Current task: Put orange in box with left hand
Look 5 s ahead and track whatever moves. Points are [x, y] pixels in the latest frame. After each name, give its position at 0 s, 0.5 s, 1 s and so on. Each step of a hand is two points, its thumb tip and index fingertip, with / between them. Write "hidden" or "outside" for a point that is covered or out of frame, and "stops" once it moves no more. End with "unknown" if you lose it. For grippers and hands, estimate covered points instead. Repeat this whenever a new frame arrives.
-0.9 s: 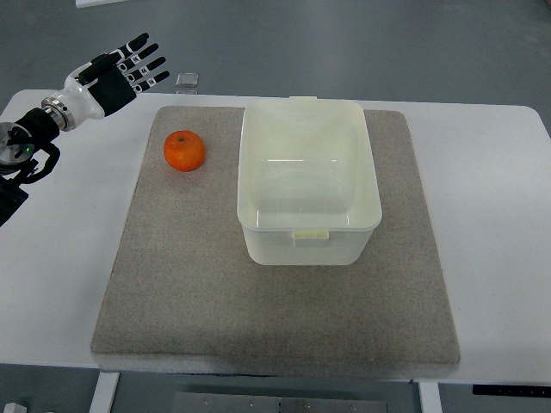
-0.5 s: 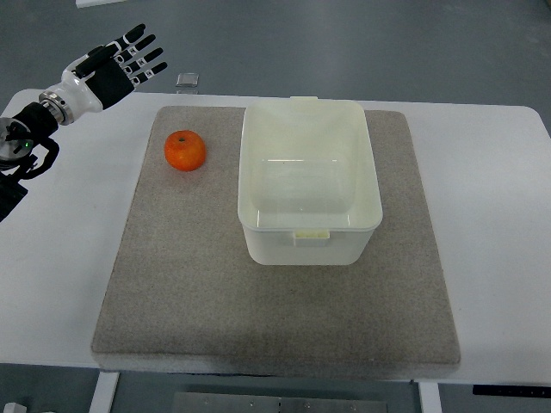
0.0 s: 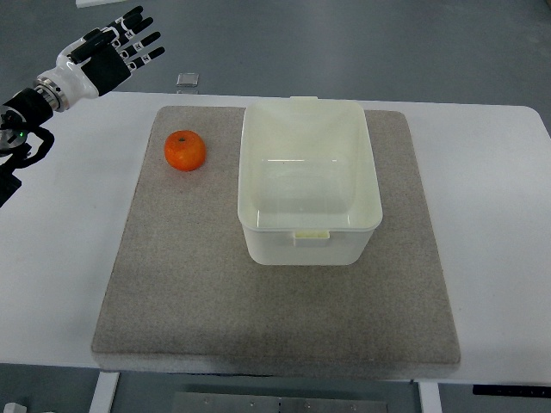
orange: [185, 151] [185, 151] [185, 151] [185, 151] [185, 151] [185, 150] [196, 105] [230, 101] [295, 148] [302, 168] [268, 228]
left robot hand: [114, 34]/[141, 8] [171, 71]/[170, 23] [168, 128]/[182, 71] [171, 149]/[190, 97] [177, 161]/[198, 117] [182, 172]/[205, 137] [190, 132]/[220, 93] [220, 129]/[258, 90] [281, 174]/[324, 141] [289, 186]/[335, 152] [285, 149]/[342, 77]

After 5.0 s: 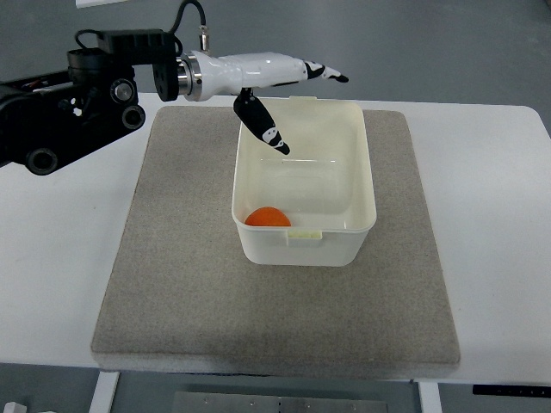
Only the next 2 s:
orange: [268, 228] [269, 223] [269, 206] stops
left robot hand: [288, 153]/[348, 80] [221, 47]/[202, 0] [162, 58]/[160, 9] [102, 56]/[135, 26] [99, 65]/[134, 39]

